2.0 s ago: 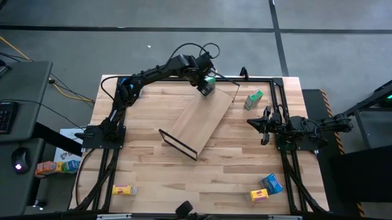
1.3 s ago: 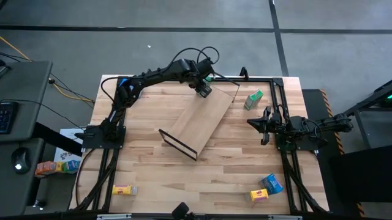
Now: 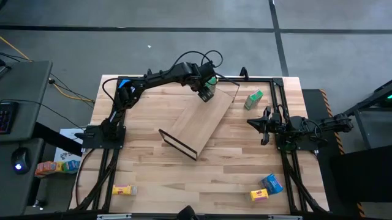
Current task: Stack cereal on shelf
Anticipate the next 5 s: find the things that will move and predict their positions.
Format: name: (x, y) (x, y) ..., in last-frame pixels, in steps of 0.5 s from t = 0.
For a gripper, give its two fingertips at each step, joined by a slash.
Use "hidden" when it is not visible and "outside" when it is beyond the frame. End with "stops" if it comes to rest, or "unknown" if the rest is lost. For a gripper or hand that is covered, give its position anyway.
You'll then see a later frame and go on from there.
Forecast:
robot's left gripper: (199, 87)/(204, 92) (196, 88)/(200, 94) (195, 84)/(199, 91) (174, 97)/(175, 106) (164, 104)/(165, 113) stops
robot's right gripper: (247, 121)/(247, 121) (247, 121)/(247, 121) (247, 121)/(247, 121) (247, 121)/(247, 121) (248, 120)/(248, 120) (263, 101)/(263, 101) (252, 85)/(254, 84) (265, 83)/(274, 87) (255, 89)/(265, 93) (253, 91)/(262, 96) (251, 92)/(260, 97)

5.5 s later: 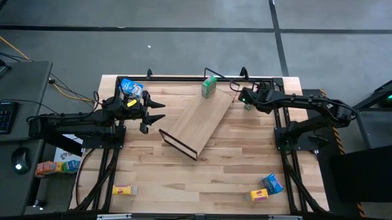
green cereal box: (254, 100) (254, 101) (254, 101) (255, 101) (243, 108) (226, 112) (222, 102) stops
robot's right gripper: (250, 93)/(260, 97) (251, 94)/(259, 97) (252, 96)/(258, 98) (253, 98)/(258, 99) (241, 105)/(246, 104) (217, 111)/(221, 109) (223, 97)/(228, 96) stops

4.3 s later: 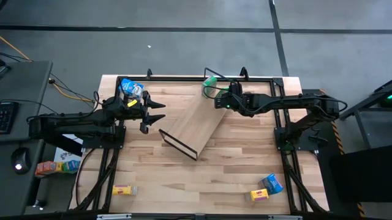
robot's right gripper: (223, 95)/(228, 94) (222, 96)/(227, 96) (221, 97)/(229, 96) (220, 95)/(231, 93) (221, 94)/(232, 91) (221, 96)/(232, 92) (223, 96)/(233, 90) (230, 91)/(240, 85) (237, 94)/(247, 87) (243, 107)/(254, 100) (238, 110)/(247, 105)

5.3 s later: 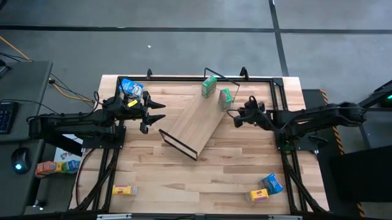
robot's right gripper: (237, 109)/(238, 109) (236, 105)/(236, 105) (233, 103)/(233, 103) (228, 107)/(228, 107) (222, 110)/(222, 110) (226, 108)/(226, 108) (228, 102)/(228, 102) (224, 109)/(224, 109) (225, 103)/(225, 103) (225, 103)/(225, 103) (221, 112)/(221, 112)

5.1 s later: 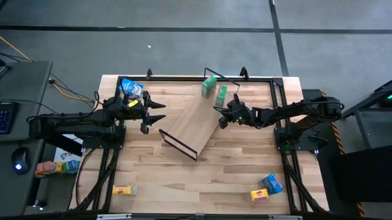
robot's right gripper: (220, 111)/(220, 111) (220, 106)/(220, 106) (219, 100)/(219, 100) (221, 109)/(221, 109) (223, 102)/(223, 102) (225, 101)/(225, 101) (222, 101)/(222, 101) (217, 108)/(217, 108) (215, 107)/(215, 107) (208, 115)/(210, 104) (235, 136)/(245, 127)

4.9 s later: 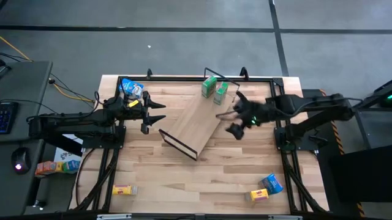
blue cereal box: (270, 184) (270, 184) hidden hidden hidden hidden hidden hidden (239, 142) (228, 125) (217, 109)
robot's right gripper: (226, 129)/(234, 119) (258, 167)/(274, 164) (264, 181)/(281, 177) (265, 182)/(280, 177) (266, 183)/(276, 179) (264, 182)/(274, 179) (266, 182)/(274, 179) (267, 178)/(270, 176) (237, 130)/(239, 128) (208, 110)/(210, 108) (214, 106)/(216, 104)

